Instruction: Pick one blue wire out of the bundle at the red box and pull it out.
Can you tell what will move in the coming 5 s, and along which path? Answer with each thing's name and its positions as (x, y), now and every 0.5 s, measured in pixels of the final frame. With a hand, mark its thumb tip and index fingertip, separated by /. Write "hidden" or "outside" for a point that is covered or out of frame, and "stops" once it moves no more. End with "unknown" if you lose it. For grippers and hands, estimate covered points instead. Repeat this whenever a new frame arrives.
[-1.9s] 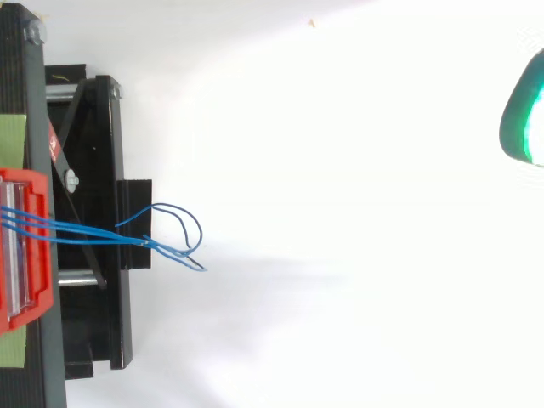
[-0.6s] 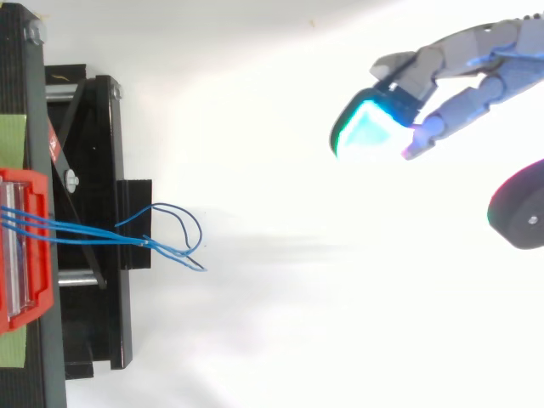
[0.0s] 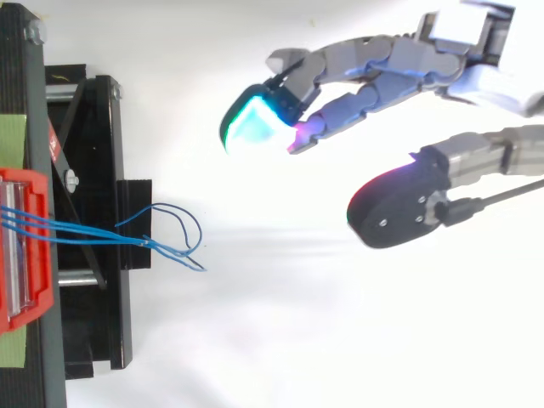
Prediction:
five-fingered robot hand: (343, 205)/(238, 161) (272, 248)/(185, 196) (227, 258)/(153, 205) (163, 305)/(103, 256) (161, 313)/(105, 266) (156, 294)/(110, 258) (154, 281)/(113, 250) (151, 263)/(117, 240) (150, 258)/(116, 247) (151, 275)/(120, 250) (148, 264)/(115, 253)

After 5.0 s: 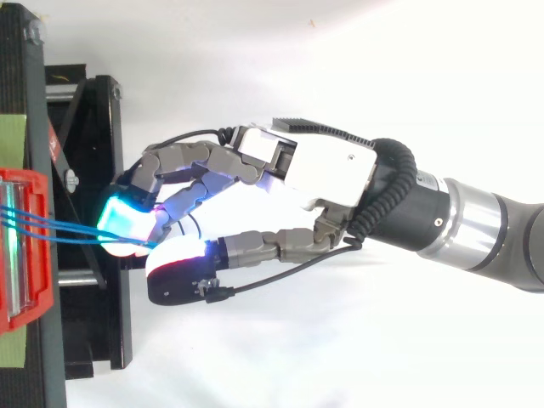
bundle of blue wires: (115, 236) (116, 241) (119, 242) (121, 244) (123, 247) (128, 252) (133, 244) (140, 236) (144, 229) stops
five-fingered robot hand: (148, 264)/(115, 253) (145, 265)/(119, 263) (146, 271)/(123, 268) (146, 276)/(126, 272) (146, 283)/(129, 278) (149, 288)/(132, 286) (158, 275)/(145, 276) (157, 254)/(147, 268) (156, 245)/(145, 261) (159, 251)/(145, 257) (159, 251)/(145, 256)

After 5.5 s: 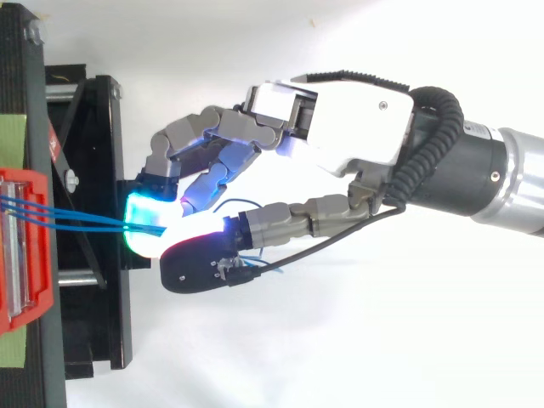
five-fingered robot hand: (159, 252)/(146, 256) (162, 258)/(144, 252) (169, 264)/(147, 252) (175, 270)/(150, 252) (178, 275)/(150, 252) (172, 262)/(151, 251) (168, 252)/(152, 250) (168, 252)/(153, 248) (167, 252)/(151, 245) (166, 252)/(149, 243) (167, 257)/(147, 245)

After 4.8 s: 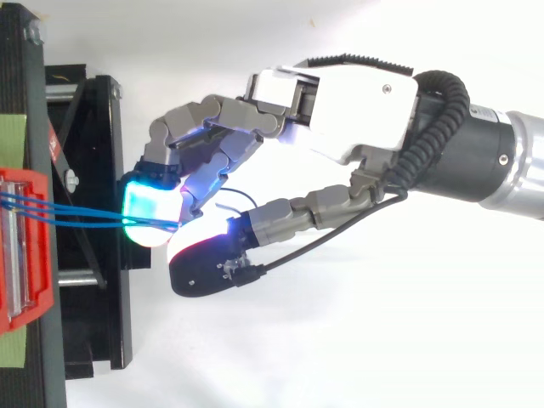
bundle of blue wires: (139, 221) (139, 222) (140, 224) (141, 225) (143, 227) (142, 228) (141, 229) (145, 231) (145, 232) stops
five-fingered robot hand: (167, 257)/(147, 245) (167, 258)/(146, 246) (167, 260)/(145, 248) (167, 261)/(144, 249) (164, 259)/(146, 251) (166, 261)/(144, 250) (170, 269)/(143, 250) (168, 273)/(148, 253) (165, 268)/(149, 254) stops

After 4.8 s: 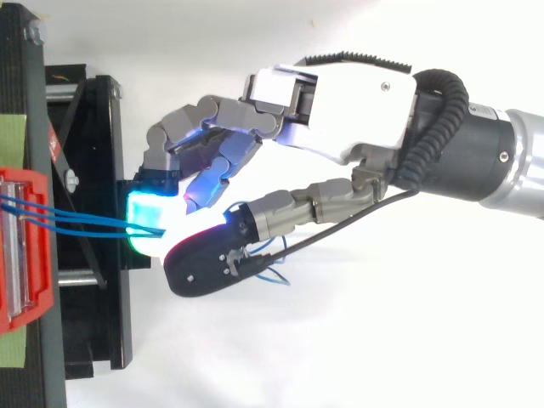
five-fingered robot hand: (161, 259)/(151, 255) (172, 276)/(153, 256) (169, 274)/(154, 258) (167, 272)/(156, 258) (168, 274)/(156, 258) (169, 271)/(152, 257) (166, 262)/(150, 251) (161, 250)/(150, 244) (164, 255)/(150, 248) (160, 247)/(153, 240) (160, 251)/(151, 241)

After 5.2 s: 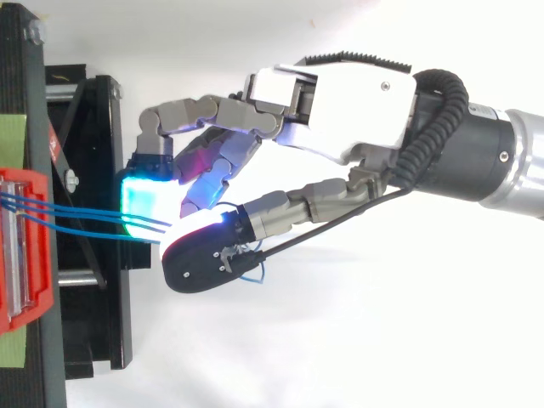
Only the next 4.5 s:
bundle of blue wires: (140, 232) (141, 237) (142, 242) (142, 244) (141, 244) (140, 244) (141, 249) (144, 250) (144, 248) (142, 245)
five-fingered robot hand: (160, 252)/(150, 241) (166, 269)/(143, 248) (173, 285)/(137, 254) (172, 284)/(136, 257) (167, 272)/(139, 259) (162, 259)/(142, 260) (160, 260)/(144, 263) (168, 278)/(149, 263) (172, 288)/(154, 265) (170, 282)/(156, 266)

